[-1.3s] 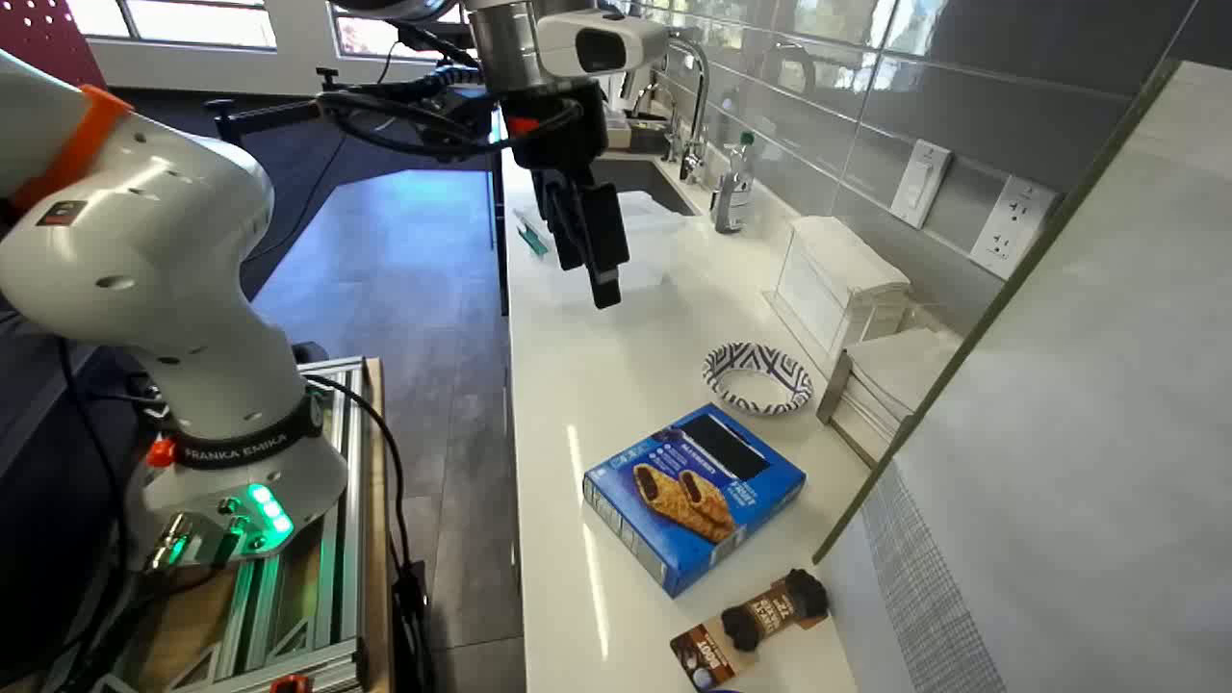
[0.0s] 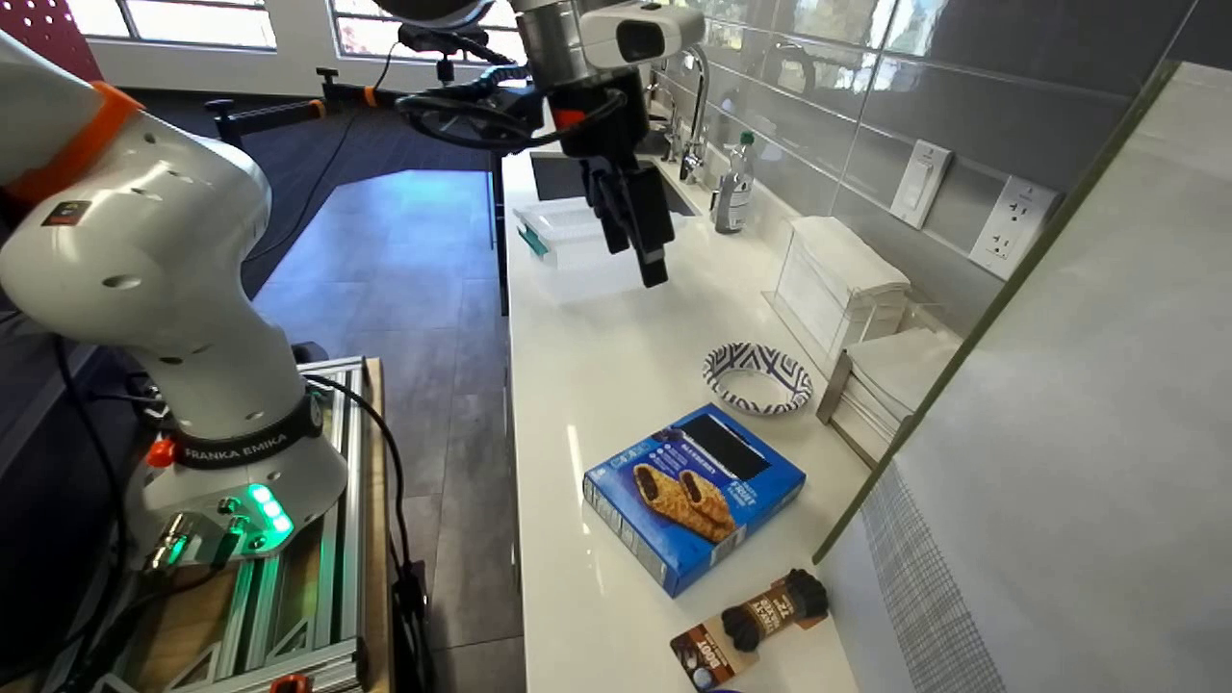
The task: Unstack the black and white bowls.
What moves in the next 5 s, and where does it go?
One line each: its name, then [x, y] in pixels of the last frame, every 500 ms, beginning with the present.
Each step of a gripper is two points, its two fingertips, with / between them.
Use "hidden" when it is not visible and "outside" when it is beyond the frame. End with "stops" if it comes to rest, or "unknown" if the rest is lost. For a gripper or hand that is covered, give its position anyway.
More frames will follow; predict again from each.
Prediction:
gripper: [657, 285]/[622, 255] [723, 276]/[683, 256] [750, 299]/[713, 275] [769, 326]/[734, 298] [771, 335]/[733, 312] [760, 341]/[725, 321] [755, 348]/[724, 330] [749, 352]/[725, 335] [745, 355]/[728, 341] stops

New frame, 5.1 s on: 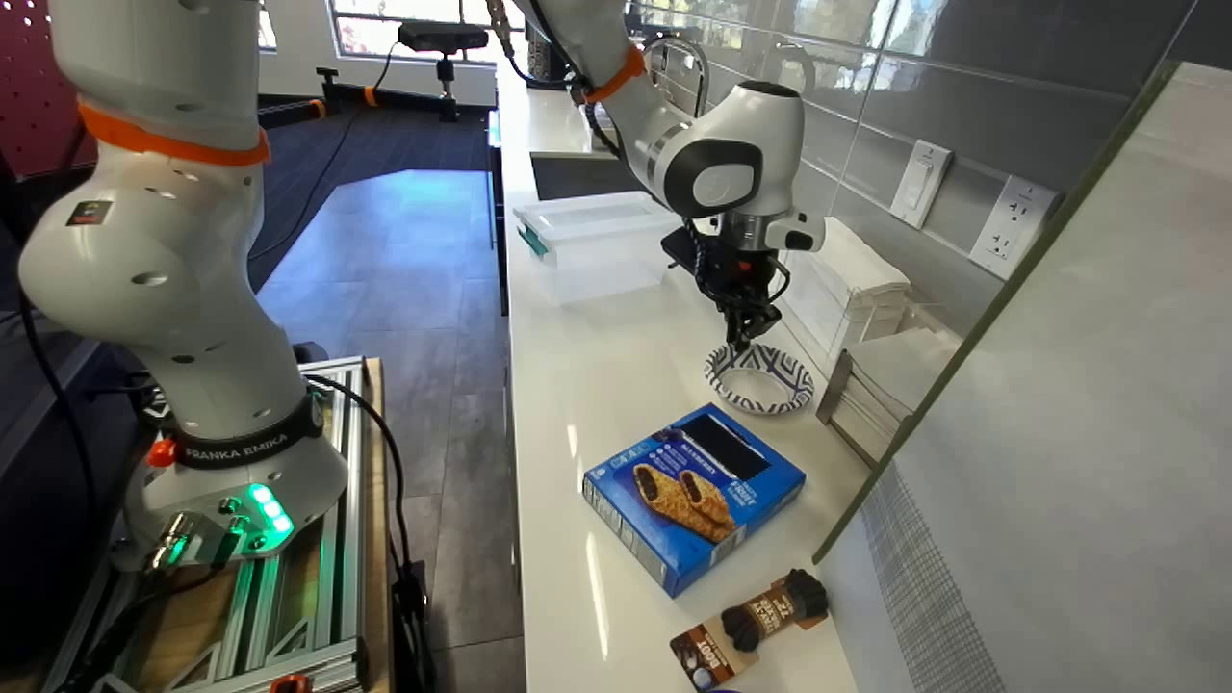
black and white patterned bowl: [758, 379] [766, 377] [762, 373] [772, 361] [782, 349] [790, 334] [770, 304] [730, 306] [714, 313] [703, 312] [703, 312]
gripper: [743, 350]/[734, 343] [742, 346]/[738, 344] [742, 339]/[740, 338] [733, 331]/[731, 330] [741, 321]/[738, 320] [762, 294]/[760, 294] [719, 292]/[717, 294] [690, 299]/[688, 301] [682, 307]/[668, 317] [680, 319]/[635, 329] [655, 324]/[609, 316]

